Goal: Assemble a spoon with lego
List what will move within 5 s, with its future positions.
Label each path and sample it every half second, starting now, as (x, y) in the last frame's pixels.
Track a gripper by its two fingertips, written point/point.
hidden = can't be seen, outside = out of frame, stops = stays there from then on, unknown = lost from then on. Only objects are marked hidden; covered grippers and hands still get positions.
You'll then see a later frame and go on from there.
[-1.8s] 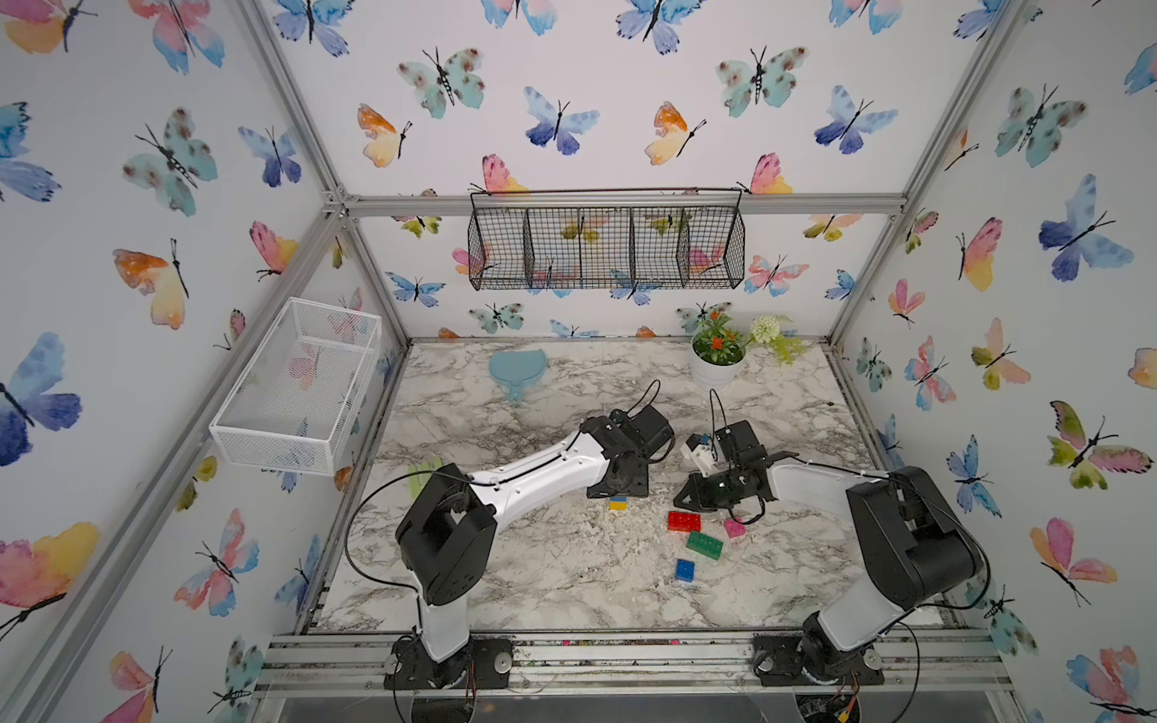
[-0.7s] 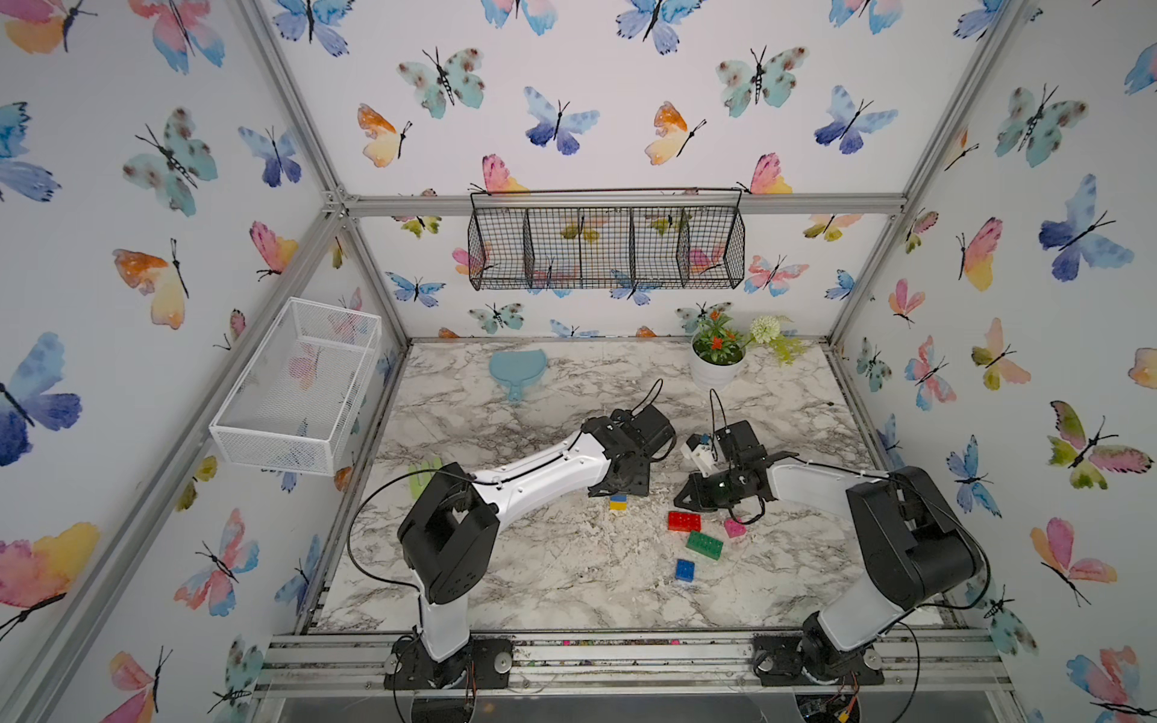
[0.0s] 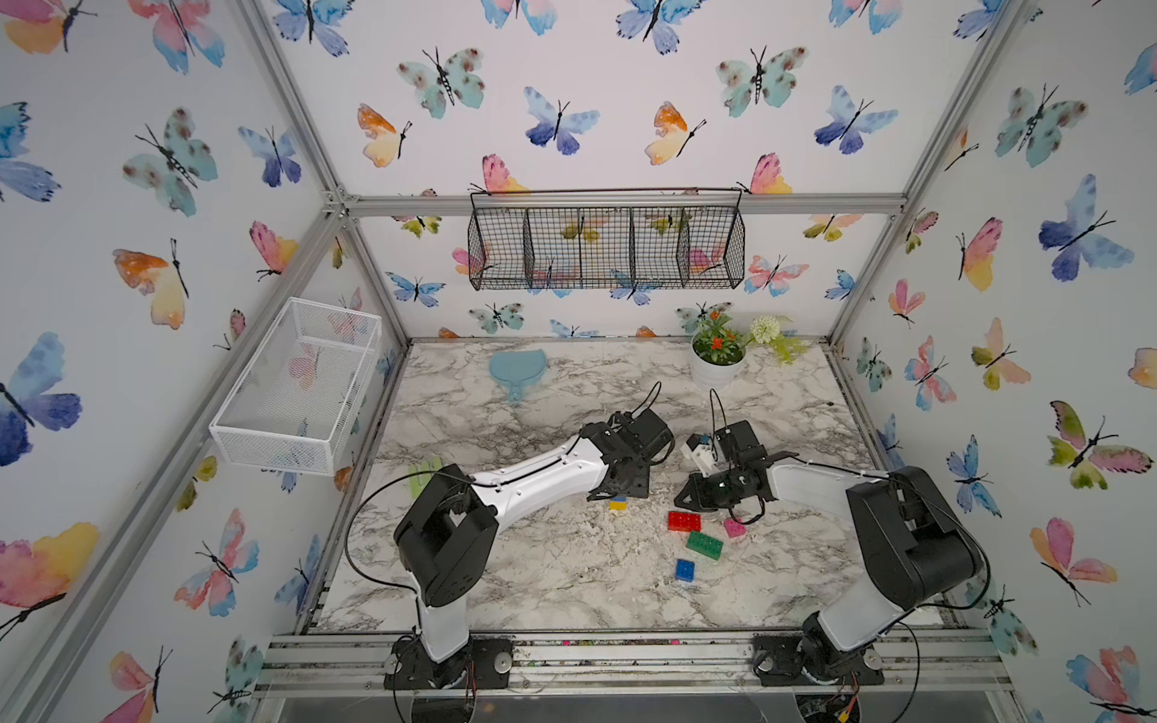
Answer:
left gripper: (600, 486)/(636, 486) (600, 487)/(636, 487) (600, 488)/(636, 488) (600, 488)/(635, 489) (600, 488)/(634, 490) (600, 488)/(636, 490) (602, 492)/(638, 495) (599, 485)/(645, 489) (556, 481)/(594, 473) (535, 499)/(570, 487) (529, 509)/(564, 495)

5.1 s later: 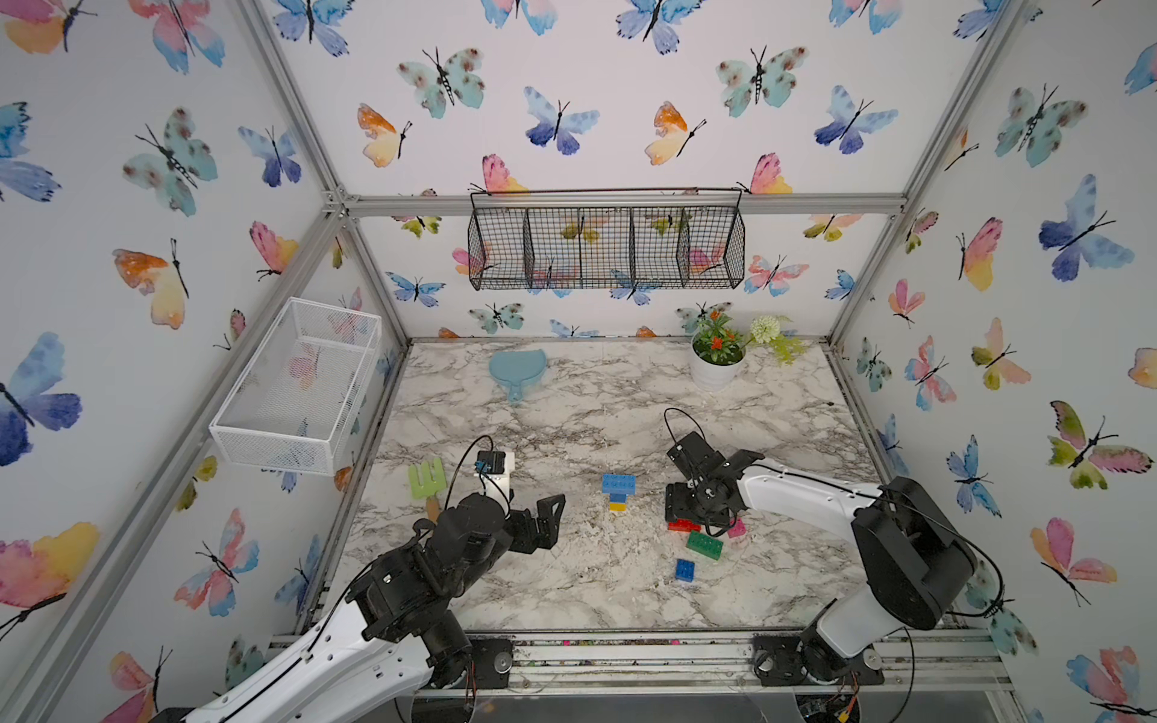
red lego brick: (683, 521) (683, 521) (676, 513) hidden hidden hidden hidden hidden hidden (615, 481) (615, 481)
left gripper: (528, 510)/(562, 495) (528, 510)/(562, 495) (525, 511)/(561, 495) (504, 493)/(553, 494) (497, 489)/(548, 495) (494, 490)/(545, 495) stops
right gripper: (667, 519)/(705, 522) (667, 523)/(701, 525) (660, 515)/(692, 517) (616, 492)/(649, 492) (601, 487)/(633, 487) stops

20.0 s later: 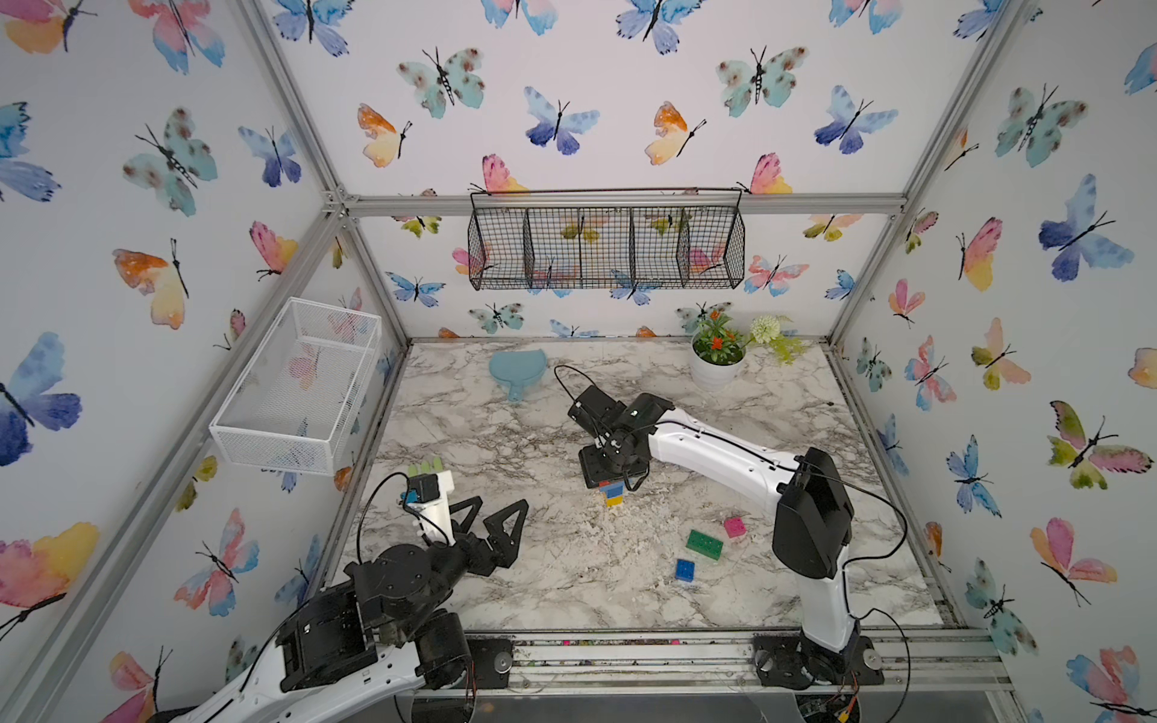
red lego brick: (611, 479) (613, 481) (615, 484) (616, 481) (644, 461) (702, 471) stops
right gripper: (593, 484)/(627, 475) (595, 486)/(629, 475) (598, 488)/(631, 477) (598, 483)/(633, 474) (628, 462)/(661, 455) (686, 471)/(719, 466) (689, 475)/(723, 472) (688, 474)/(728, 473) (690, 478)/(730, 481) stops

